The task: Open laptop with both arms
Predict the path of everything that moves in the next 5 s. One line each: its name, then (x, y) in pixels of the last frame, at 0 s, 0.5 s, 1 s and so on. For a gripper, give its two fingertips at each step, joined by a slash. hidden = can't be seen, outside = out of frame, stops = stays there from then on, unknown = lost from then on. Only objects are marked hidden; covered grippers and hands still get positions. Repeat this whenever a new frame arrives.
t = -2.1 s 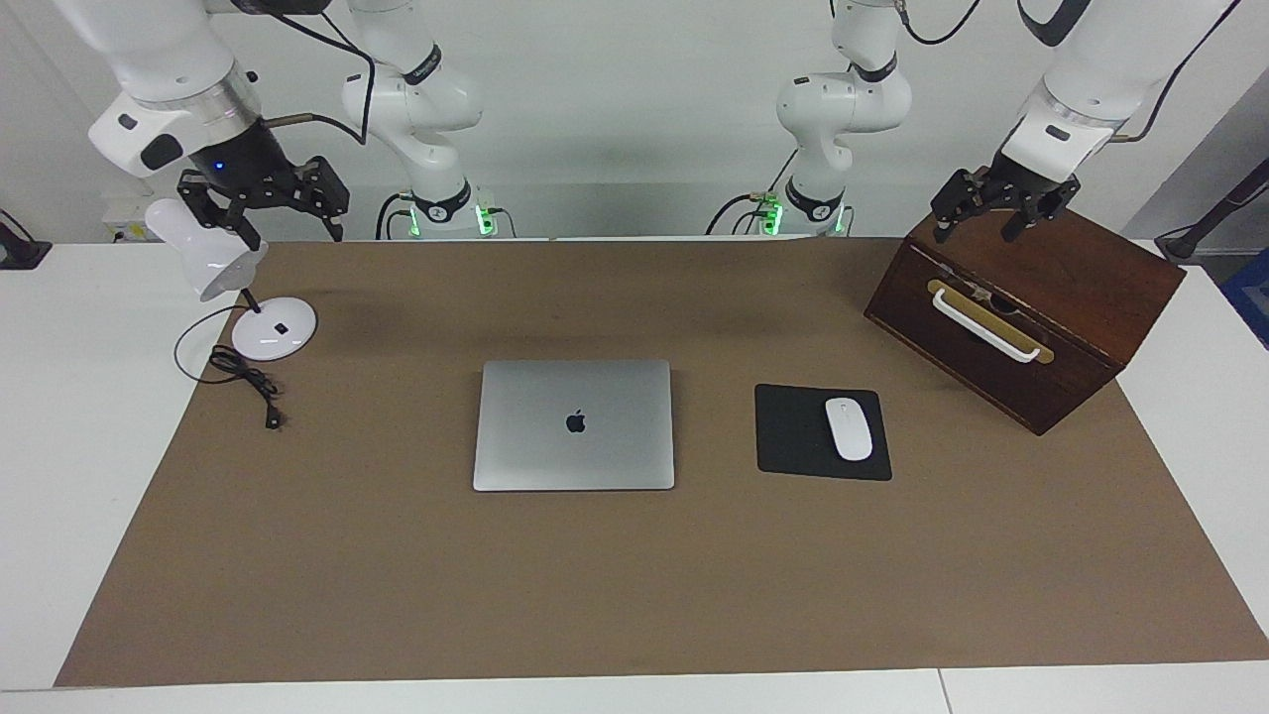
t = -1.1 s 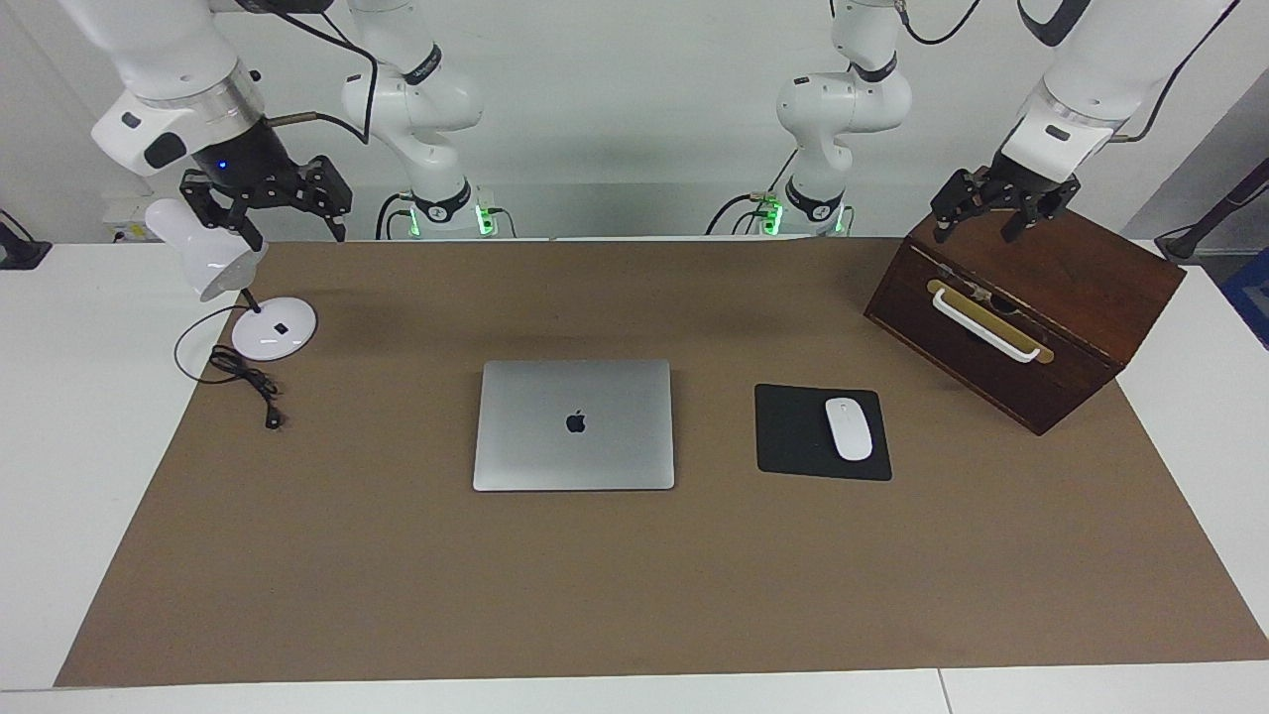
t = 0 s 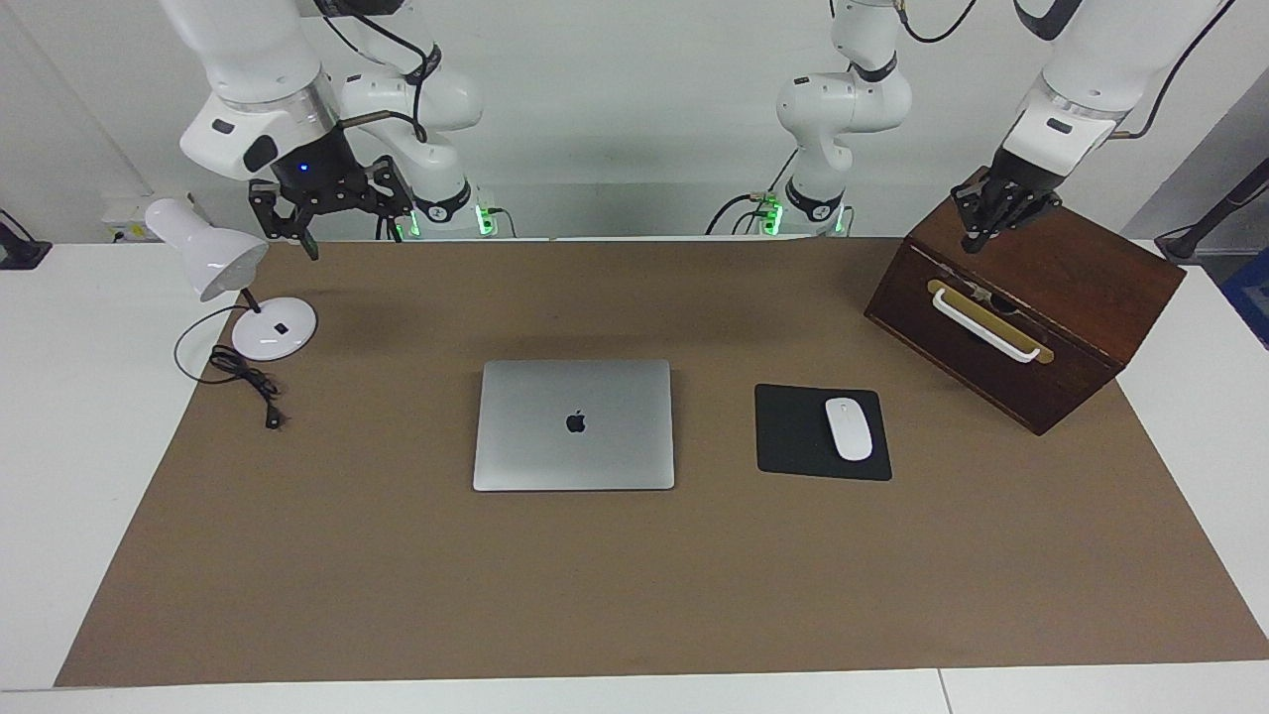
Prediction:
robot's left gripper: (972, 247)/(972, 247) (977, 264)/(978, 264) (915, 302)/(916, 302) (813, 331)/(813, 331) (753, 342)/(754, 343) (705, 350)/(706, 351) (674, 336)/(674, 336) (663, 337)/(664, 337) (654, 348)/(654, 348) (650, 356)/(650, 356) (647, 363)/(648, 363)
robot's right gripper: (318, 253)/(395, 238) (380, 275)/(452, 257) (421, 287)/(485, 268) (441, 291)/(500, 272) (459, 293)/(513, 273) (466, 295)/(518, 275) (472, 298)/(522, 278) (477, 304)/(525, 284) (478, 303)/(526, 283) stops

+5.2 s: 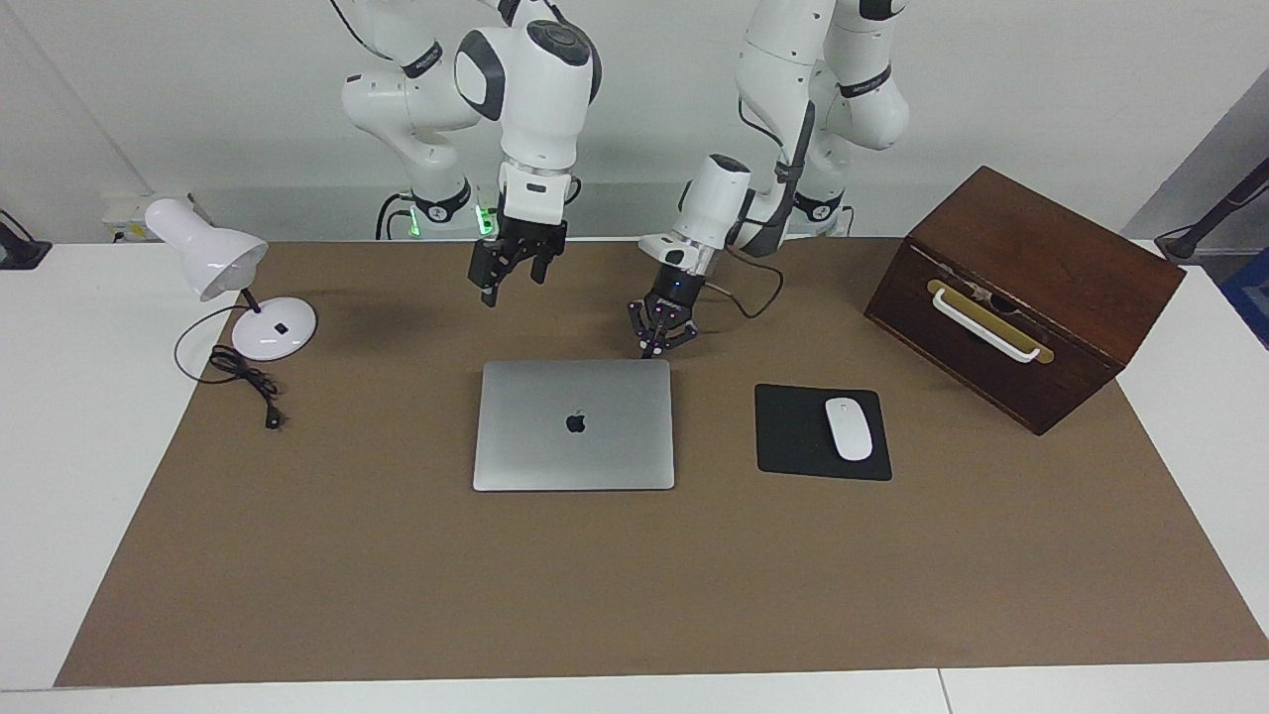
robot's right gripper: (489, 303)/(535, 283) (492, 304)/(537, 283) (510, 309)/(552, 290) (523, 311)/(563, 294) (525, 317)/(564, 301) (530, 323)/(568, 305) (536, 344)/(571, 328) (543, 359)/(575, 343) stops

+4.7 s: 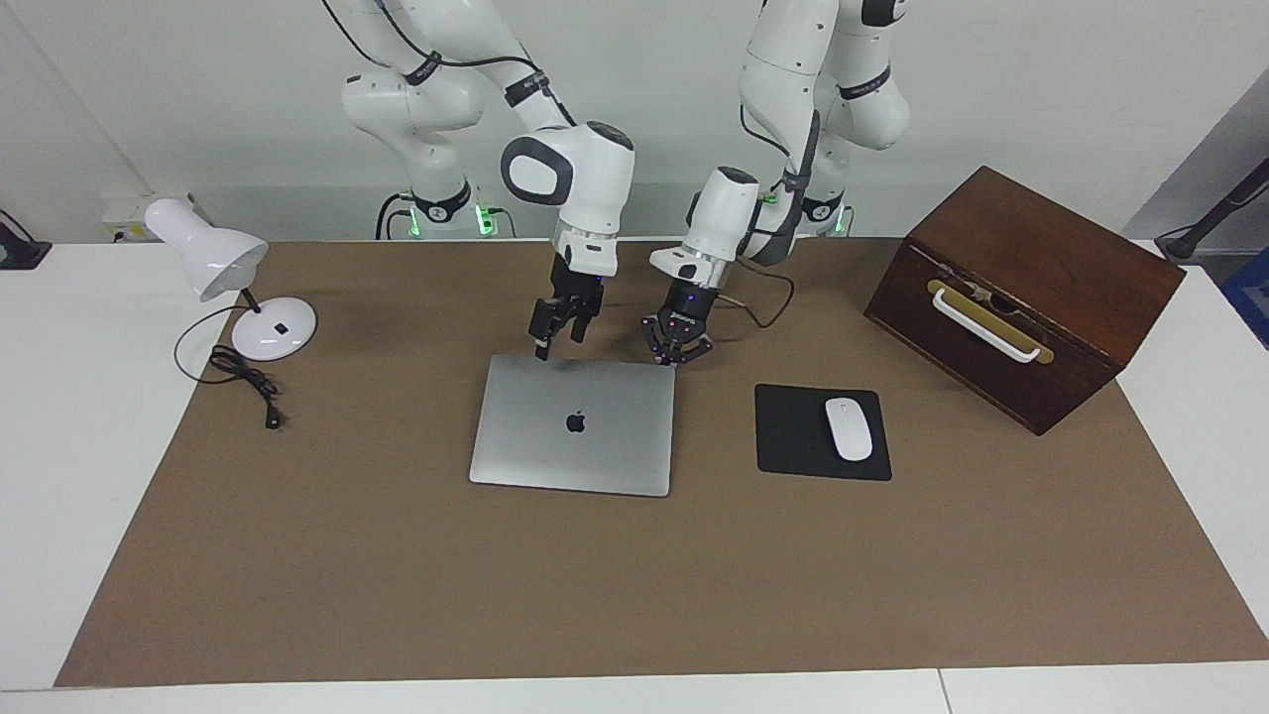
robot's right gripper: (543, 359)/(575, 343) (543, 359)/(575, 343) (543, 359)/(575, 343) (543, 359)/(575, 343) (543, 359)/(575, 343) (552, 361)/(584, 344) (563, 370)/(594, 351) (578, 382)/(608, 362) (583, 391)/(612, 371) stops

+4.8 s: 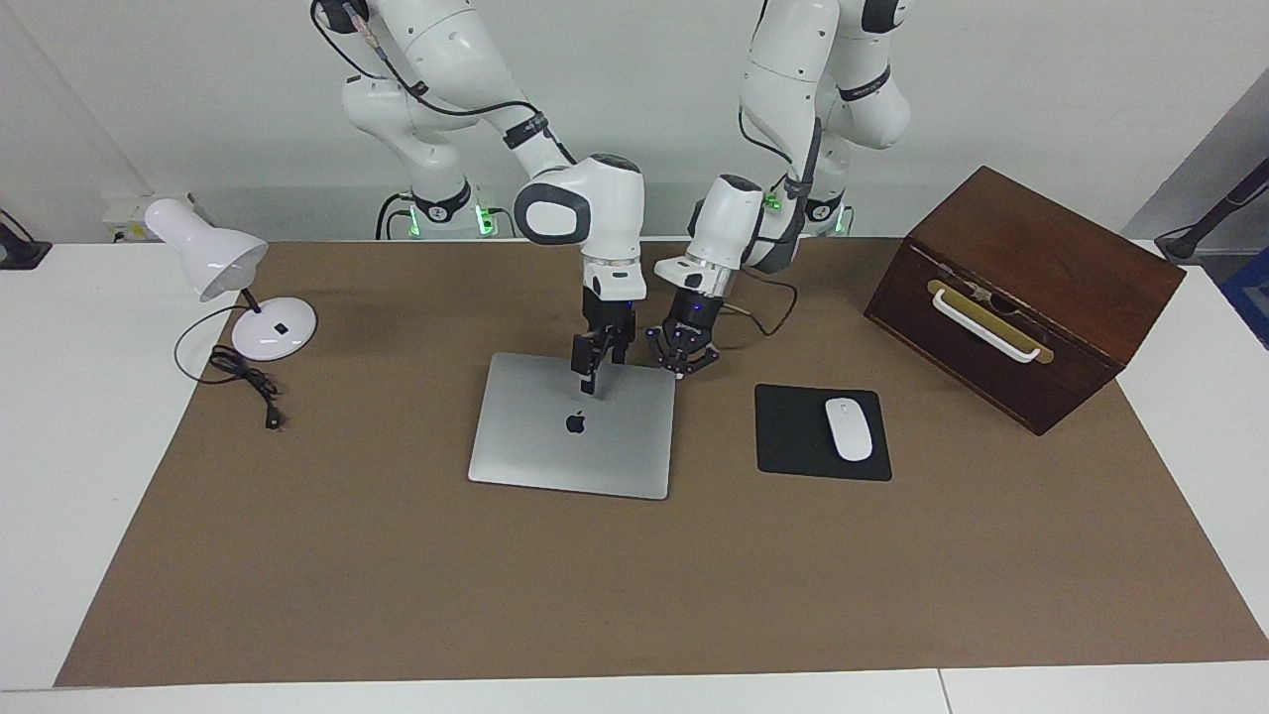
robot's right gripper: (589, 393)/(617, 373) (585, 404)/(613, 384) (583, 410)/(611, 390) (578, 416)/(608, 393) (564, 428)/(596, 402) (545, 444)/(580, 413) (531, 462)/(567, 426) (524, 470)/(562, 434) (520, 466)/(561, 428) (508, 423)/(555, 386) (482, 351)/(538, 316)

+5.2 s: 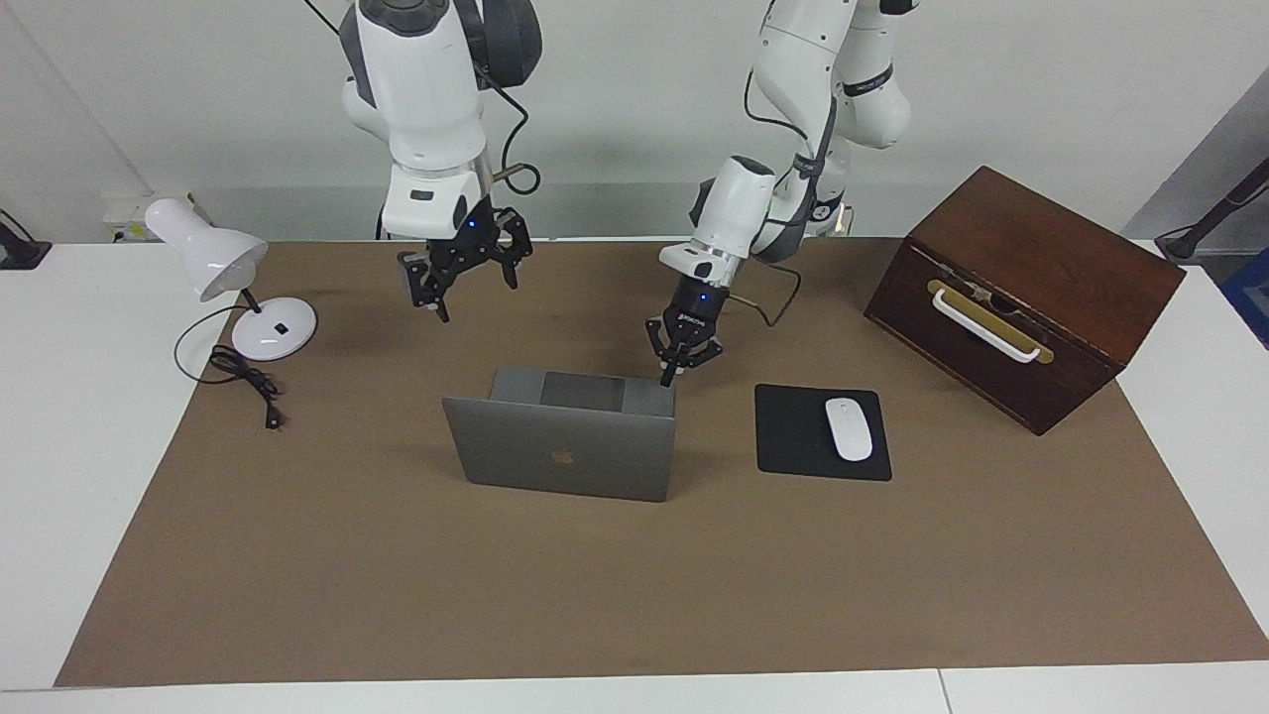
robot's left gripper: (665, 386)/(665, 387) (703, 344)/(704, 344) (829, 248)/(829, 248) (940, 182)/(941, 182) (993, 168)/(1018, 171) (980, 152)/(1054, 160) (998, 149)/(1072, 155) (992, 149)/(1067, 155) (991, 149)/(1065, 155) (984, 150)/(1058, 155) (981, 150)/(1055, 155)
robot's right gripper: (446, 317)/(509, 287) (409, 258)/(477, 241) (358, 243)/(429, 233) (357, 263)/(428, 255) (364, 268)/(435, 261) (354, 268)/(425, 262) stops

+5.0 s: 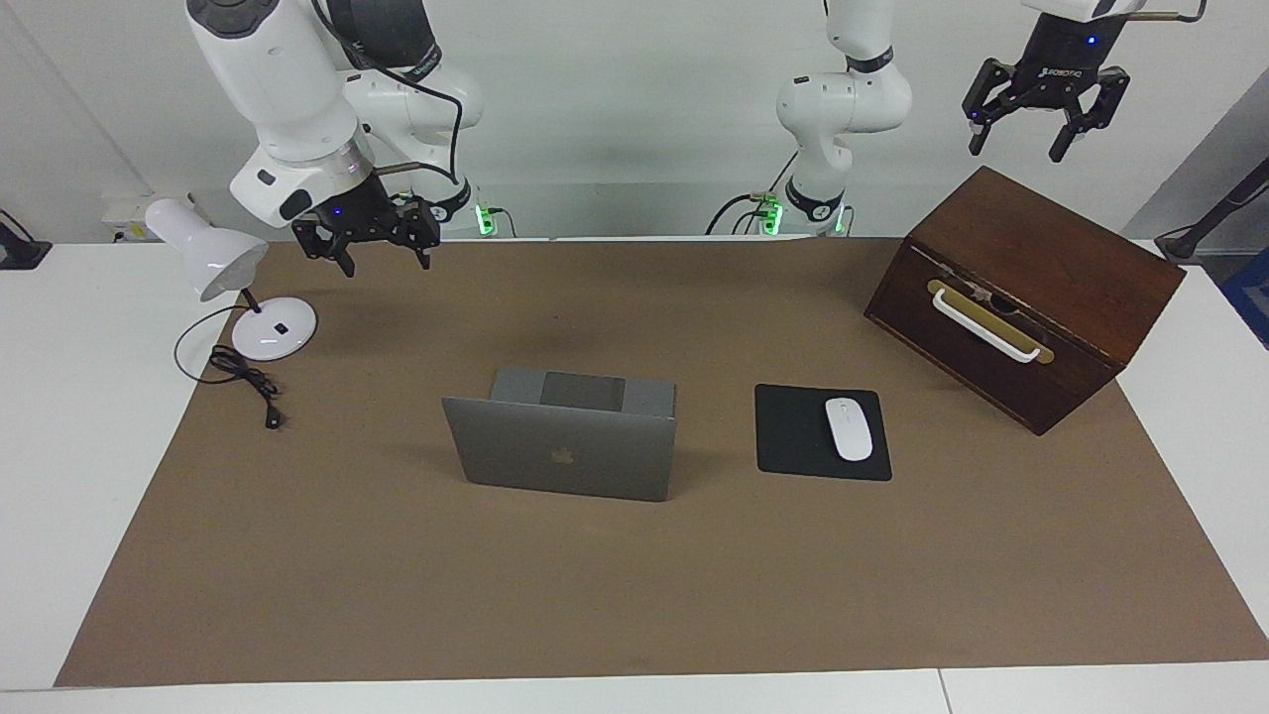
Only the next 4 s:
robot's left gripper: (981, 150)/(1055, 155) (977, 151)/(1052, 156) (975, 163)/(1047, 167) (962, 203)/(1027, 201) (952, 218)/(1015, 214) (954, 232)/(1016, 227) stops

